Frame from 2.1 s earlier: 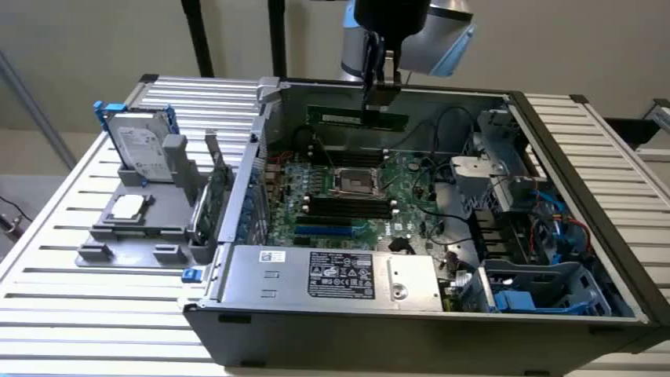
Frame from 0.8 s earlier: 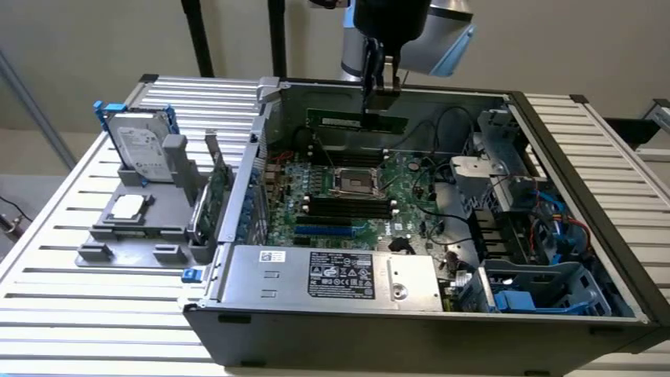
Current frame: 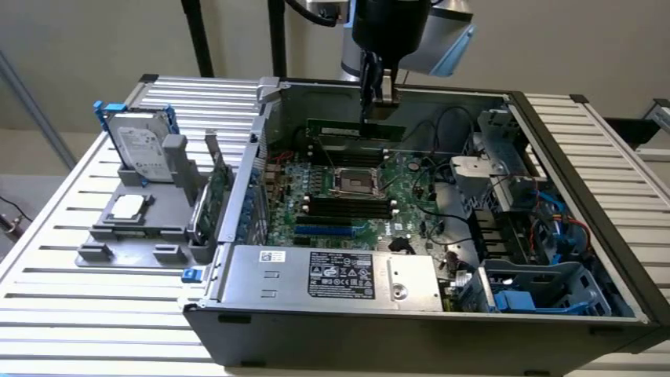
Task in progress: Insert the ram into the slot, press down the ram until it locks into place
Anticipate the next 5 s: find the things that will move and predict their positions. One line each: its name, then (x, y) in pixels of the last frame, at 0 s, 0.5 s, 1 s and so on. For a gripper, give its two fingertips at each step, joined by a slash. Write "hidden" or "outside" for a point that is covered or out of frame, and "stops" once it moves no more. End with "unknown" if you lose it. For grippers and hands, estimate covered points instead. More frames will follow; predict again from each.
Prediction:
green RAM stick: (355, 132) (354, 137) (354, 142) (353, 147) (352, 152) (351, 158) (351, 162) (352, 167) (354, 173) (355, 176) (355, 180)
gripper: (365, 132)/(365, 133) (364, 137)/(364, 139) (363, 143)/(363, 144) (362, 148)/(363, 149) (361, 153)/(362, 154) (360, 158)/(361, 159) (360, 163)/(360, 164) (360, 167)/(360, 169) (362, 172)/(363, 174) (362, 177)/(362, 179) (361, 182)/(362, 183)

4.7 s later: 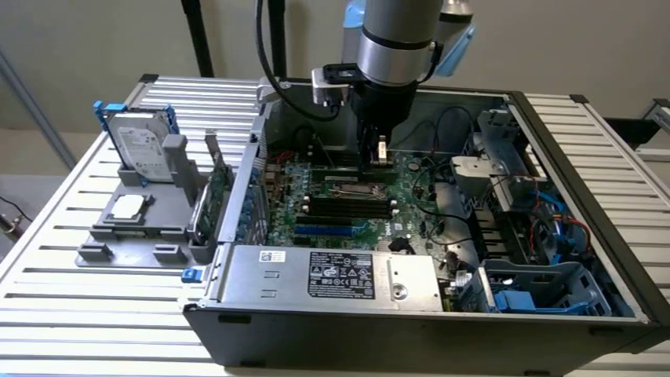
green RAM stick: (355, 178) (355, 182) (354, 186) (354, 189) (354, 193) (353, 195) (353, 196) (353, 198) stops
gripper: (362, 179)/(362, 181) (361, 183)/(361, 185) (359, 188)/(359, 190) (359, 192)/(359, 193) (360, 196)/(361, 197) (360, 197)/(360, 198) (359, 198)/(360, 199) stops

